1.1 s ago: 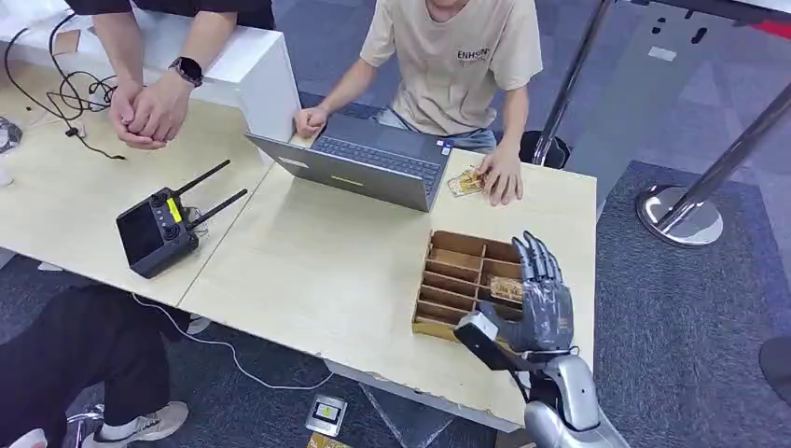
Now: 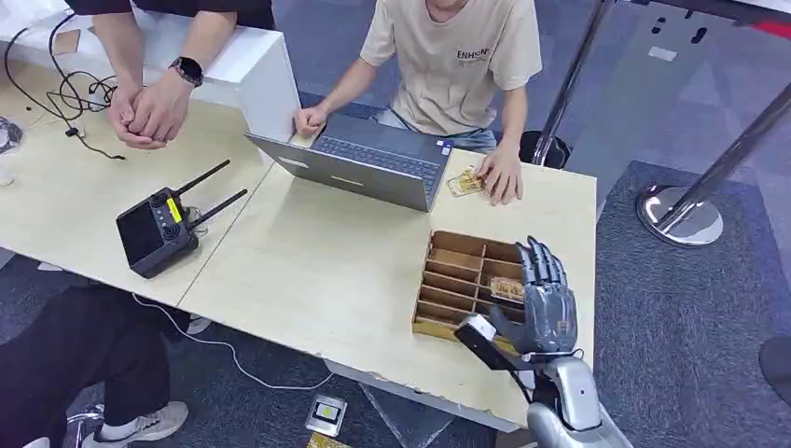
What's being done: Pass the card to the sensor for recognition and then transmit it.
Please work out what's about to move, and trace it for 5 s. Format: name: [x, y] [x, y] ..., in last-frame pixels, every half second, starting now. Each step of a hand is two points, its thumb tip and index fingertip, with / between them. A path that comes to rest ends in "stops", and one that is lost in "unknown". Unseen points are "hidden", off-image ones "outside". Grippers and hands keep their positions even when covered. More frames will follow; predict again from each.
small tan printed card: [509, 290] [509, 290] [513, 287] [517, 286] [517, 277] [530, 225] hidden hidden hidden [491, 109] hidden
small white handheld item: hidden hidden hidden hidden hidden hidden hidden hidden [105, 297] [88, 295] [7, 304]
robot hand: [489, 309]/[518, 244] [496, 303]/[522, 243] [502, 288]/[513, 269] [504, 283]/[512, 274] [503, 276]/[512, 266] [512, 223]/[520, 213] [514, 171]/[519, 158] [504, 138]/[505, 123] [493, 105]/[492, 88] [492, 120]/[486, 100] [496, 144]/[502, 61]
seated person's right hand (as seen): [476, 174]/[486, 194] [476, 174]/[486, 194] [477, 174]/[486, 194] [477, 174]/[487, 194] [477, 174]/[487, 194] [477, 174]/[486, 194] [478, 162]/[488, 184] [481, 140]/[492, 168] [483, 119]/[496, 151] [486, 113]/[496, 141] [489, 166]/[498, 177]
standing person's left hand (as seen): [127, 120]/[152, 141] [127, 120]/[152, 141] [127, 120]/[152, 141] [127, 120]/[152, 141] [127, 120]/[152, 141] [127, 120]/[152, 141] [127, 120]/[152, 141] [127, 120]/[152, 141] [127, 120]/[152, 141] [119, 95]/[129, 108] [96, 25]/[90, 31]
standing person's right hand (as seen, with watch): [134, 104]/[131, 131] [134, 104]/[131, 131] [134, 104]/[131, 131] [134, 104]/[131, 131] [134, 104]/[131, 131] [134, 104]/[131, 131] [134, 104]/[131, 131] [134, 104]/[131, 131] [134, 104]/[131, 131] [131, 103]/[132, 129] [117, 115]/[134, 131]
bystander's hand: outside outside outside outside outside outside outside outside [107, 270]/[115, 282] [96, 261]/[103, 286] [14, 297]/[33, 317]

